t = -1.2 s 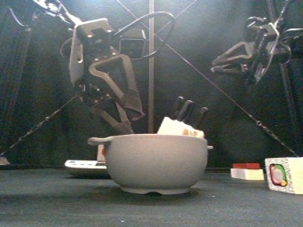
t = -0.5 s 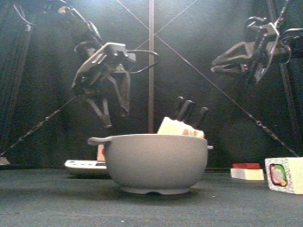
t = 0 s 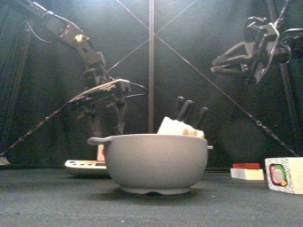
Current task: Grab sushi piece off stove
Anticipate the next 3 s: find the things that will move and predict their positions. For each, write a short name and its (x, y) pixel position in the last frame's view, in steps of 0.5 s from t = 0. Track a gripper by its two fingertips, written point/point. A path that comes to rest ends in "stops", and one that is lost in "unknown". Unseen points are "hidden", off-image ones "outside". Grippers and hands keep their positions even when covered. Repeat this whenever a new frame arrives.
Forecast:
orange and white sushi piece: (106, 154) (105, 154) (104, 154) (103, 154) (103, 154) (101, 154) (99, 154)
left gripper: (120, 135)/(98, 142) (119, 148)/(98, 154) (115, 154)/(98, 158) (111, 155)/(99, 159) (113, 150)/(99, 154) (113, 145)/(98, 149) (112, 140)/(97, 143)

